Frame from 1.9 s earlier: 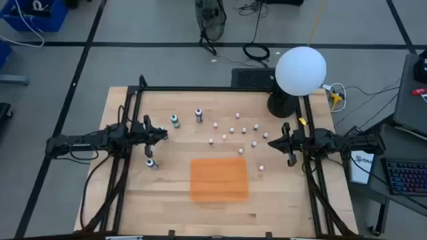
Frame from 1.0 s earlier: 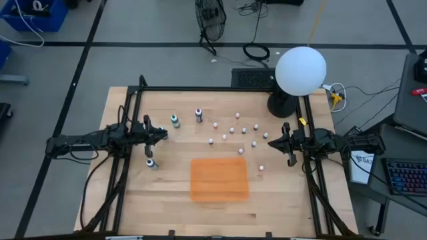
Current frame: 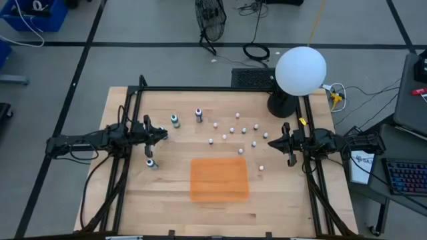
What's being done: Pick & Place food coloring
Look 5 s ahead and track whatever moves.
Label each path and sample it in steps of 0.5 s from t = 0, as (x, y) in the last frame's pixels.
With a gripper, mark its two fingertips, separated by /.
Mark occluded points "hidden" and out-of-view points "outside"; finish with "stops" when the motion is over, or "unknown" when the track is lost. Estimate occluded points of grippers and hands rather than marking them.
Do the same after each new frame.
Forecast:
small red food coloring bottle: (261, 169) (261, 169) (261, 169) (261, 169) (261, 169) (261, 169) hidden hidden (250, 178) stops
robot's right gripper: (266, 145)/(266, 145) (266, 145)/(266, 145) (267, 144)/(267, 144) (269, 137)/(269, 137) (260, 151)/(260, 150) (263, 170)/(264, 168) (263, 175)/(263, 167) (257, 175)/(256, 166) (267, 145)/(269, 136) (264, 136)/(267, 129) (263, 139)/(265, 132)

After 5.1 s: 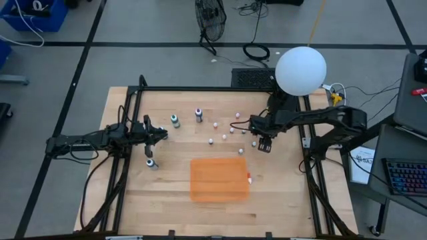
robot's right gripper: (263, 140)/(265, 132) (264, 138)/(267, 131) (265, 137)/(266, 131) (265, 135)/(266, 133) (258, 139)/(259, 137) (234, 168)/(234, 166) (233, 176)/(232, 173) (236, 173)/(235, 171) (234, 174)/(233, 168) (259, 170)/(260, 166) (253, 173)/(253, 172)

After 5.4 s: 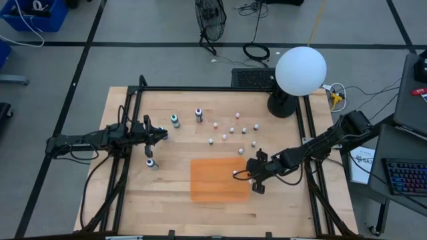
small red food coloring bottle: (250, 178) (250, 179) hidden hidden hidden hidden hidden hidden hidden (237, 169) (231, 162)
robot's left gripper: (169, 132)/(169, 134) (169, 132)/(169, 134) (169, 132)/(169, 134) (169, 132)/(169, 134) (169, 132)/(169, 134) (169, 132)/(169, 134) (169, 132)/(169, 134) (169, 132)/(169, 134) (169, 132)/(169, 134) (166, 126)/(166, 129) (184, 132)/(184, 136)
robot's right gripper: (247, 175)/(247, 175) (247, 178)/(247, 178) (252, 178)/(252, 178) (255, 175)/(255, 175) (252, 173)/(254, 165) (248, 174)/(251, 165) (253, 167)/(253, 166) (256, 168)/(256, 167) (247, 168)/(247, 166) (235, 169)/(235, 167) (226, 163)/(226, 161)

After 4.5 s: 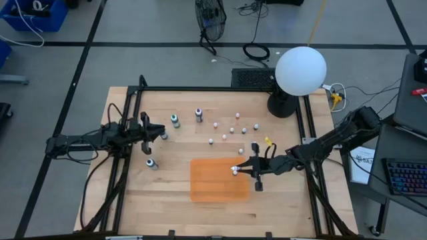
small red food coloring bottle: (237, 169) (231, 162) (227, 158) (227, 159) (227, 160) (227, 159) (227, 159) (225, 158) (221, 157) hidden hidden
robot's left gripper: (166, 126)/(166, 129) (184, 132)/(184, 136) (218, 140)/(219, 152) (224, 149)/(223, 162) (227, 154)/(225, 167) (229, 154)/(227, 167) (228, 149)/(227, 162) (228, 154)/(227, 161) (225, 155)/(225, 159) (203, 160)/(203, 164) (201, 168)/(201, 171)
robot's right gripper: (235, 169)/(235, 167) (226, 163)/(226, 161) (225, 158)/(225, 156) (225, 159)/(225, 158) (225, 159)/(225, 157) (225, 159)/(225, 157) (225, 159)/(225, 157) (225, 159)/(225, 157) (225, 159)/(224, 157) (226, 160)/(226, 153) (229, 156)/(229, 150)

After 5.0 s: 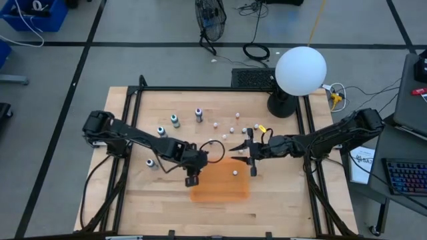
robot's left gripper: (201, 168)/(201, 171) (199, 171)/(200, 174) (201, 165)/(202, 173) (191, 140)/(192, 150) (169, 128)/(170, 135) (163, 127)/(165, 133) (166, 130)/(167, 137) stops
robot's right gripper: (229, 156)/(229, 150) (229, 156)/(229, 150) (230, 156)/(229, 151) (233, 155)/(233, 150) (239, 153)/(238, 147) (239, 153)/(238, 147) (240, 151)/(240, 146) (255, 136)/(257, 127) (253, 143)/(256, 134) (254, 147)/(256, 139) (251, 149)/(254, 141)

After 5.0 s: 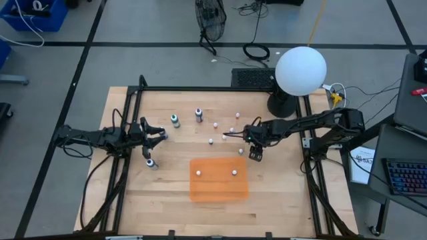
robot's right gripper: (251, 149)/(254, 141) (251, 148)/(253, 142) (251, 147)/(251, 145) (238, 155)/(238, 152) (237, 173)/(236, 170) (232, 187)/(231, 184) (232, 188)/(231, 186) (231, 191)/(230, 183) (247, 150)/(249, 142) (259, 129)/(262, 121) (254, 129)/(257, 122)

